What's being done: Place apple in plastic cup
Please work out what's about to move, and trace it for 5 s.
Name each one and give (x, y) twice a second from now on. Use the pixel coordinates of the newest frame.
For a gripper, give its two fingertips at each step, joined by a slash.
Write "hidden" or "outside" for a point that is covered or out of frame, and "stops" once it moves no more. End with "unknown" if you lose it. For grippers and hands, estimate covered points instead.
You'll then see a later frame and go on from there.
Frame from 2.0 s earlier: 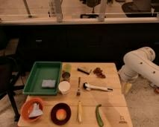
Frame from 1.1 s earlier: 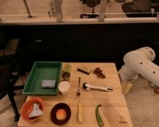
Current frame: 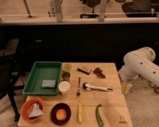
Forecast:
robot's right gripper: (123, 93)/(118, 75) (116, 96)/(109, 78) (103, 100)/(90, 84) (98, 106)/(78, 96) (97, 107)/(76, 100) (87, 102)/(67, 99) (77, 101)/(57, 101) (72, 105)/(52, 104) (69, 107)/(49, 106) (67, 109)/(48, 108) (61, 110)/(52, 110)

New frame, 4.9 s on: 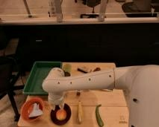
red-yellow apple: (61, 115) (61, 115) (61, 115) (61, 115) (61, 115) (61, 115) (61, 115) (61, 115) (61, 114) (61, 112) (61, 108)
robot's right gripper: (63, 110)/(51, 110) (61, 112)/(53, 113) (64, 114)/(51, 114) (64, 114)/(51, 114) (64, 114)/(51, 114) (65, 114)/(53, 114) (69, 114)/(51, 114) (68, 115)/(51, 115) (65, 116)/(56, 116) (60, 115)/(59, 115) (60, 110)/(59, 110)

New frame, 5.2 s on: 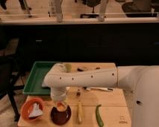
red-yellow apple: (61, 106) (61, 96) (61, 86) (60, 78) (60, 72) (61, 69) (62, 68) (62, 68) (62, 66) (62, 65) (63, 64)
robot's right gripper: (60, 108)/(59, 108) (61, 97)/(60, 97) (60, 88)/(59, 88) (59, 80)/(58, 80) (59, 74)/(58, 74) (61, 70)/(60, 70) (61, 70)/(60, 70) (61, 69)/(60, 69) (61, 67)/(60, 67) (62, 65)/(61, 65) (63, 64)/(62, 64)

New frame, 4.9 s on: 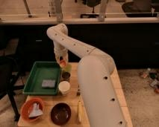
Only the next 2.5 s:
red-yellow apple: (63, 63) (65, 64) (66, 64) stops
robot's right gripper: (63, 64)/(62, 64) (65, 65)/(64, 65) (66, 65)/(66, 65) stops

